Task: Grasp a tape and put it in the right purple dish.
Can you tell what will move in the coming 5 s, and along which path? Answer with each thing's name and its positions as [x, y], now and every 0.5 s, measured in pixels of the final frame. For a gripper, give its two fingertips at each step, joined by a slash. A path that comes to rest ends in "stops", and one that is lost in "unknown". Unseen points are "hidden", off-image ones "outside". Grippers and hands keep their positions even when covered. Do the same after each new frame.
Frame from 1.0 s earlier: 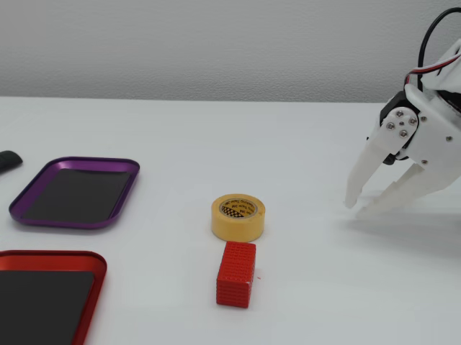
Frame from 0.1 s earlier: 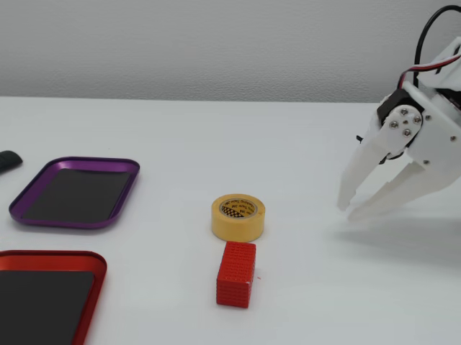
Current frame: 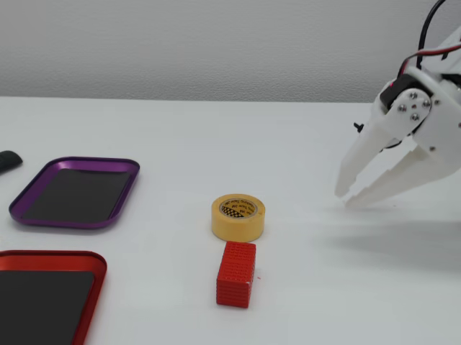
yellow tape roll: [238, 218] [237, 217] [234, 216] [233, 216] [233, 216] [234, 215] [239, 209] [200, 167] [112, 118] [74, 139] [71, 159]
white robot gripper: [339, 196]/[346, 206] [292, 192]/[320, 204] [256, 220]/[298, 230] [239, 202]/[279, 214] [233, 189]/[270, 203] [242, 202]/[278, 215] [247, 207]/[272, 219] [209, 172]/[222, 189] [123, 124]/[130, 145] [85, 137]/[95, 155] outside

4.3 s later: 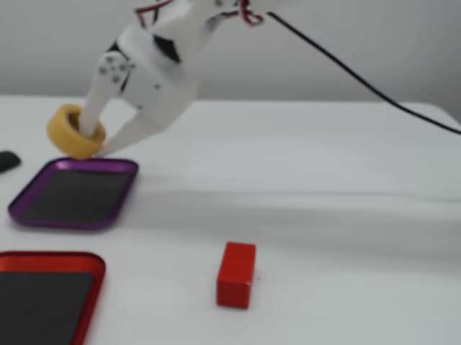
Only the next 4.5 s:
yellow tape roll: [76, 132] [72, 151] [69, 171] [66, 186] stops
white robot gripper: [85, 137]/[95, 155] outside outside outside [320, 115]/[361, 144] [336, 158]/[364, 178] [352, 201]/[366, 212] [359, 218]/[367, 225] stops

